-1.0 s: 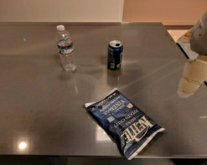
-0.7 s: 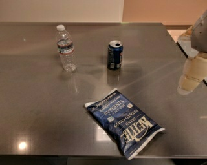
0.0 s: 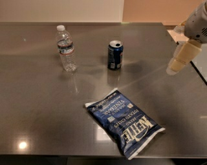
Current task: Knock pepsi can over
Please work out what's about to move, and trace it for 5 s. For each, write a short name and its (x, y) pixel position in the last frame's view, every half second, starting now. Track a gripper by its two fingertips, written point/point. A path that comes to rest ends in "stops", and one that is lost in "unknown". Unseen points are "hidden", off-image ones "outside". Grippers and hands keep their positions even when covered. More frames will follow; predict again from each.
blue Pepsi can: (115, 55) (115, 55) (115, 55) (115, 55) (115, 55) (115, 55) (115, 55) (120, 53) (131, 48) (136, 56) (141, 63)
robot gripper: (171, 72)/(175, 30) (157, 63)/(166, 28) (138, 56)/(152, 27) (127, 57)/(141, 29) (116, 60)/(129, 33) (109, 62)/(119, 39) (108, 59)/(114, 43) (113, 54)/(116, 44) (124, 51)/(126, 40) (129, 59)/(130, 48) (134, 67)/(134, 55)

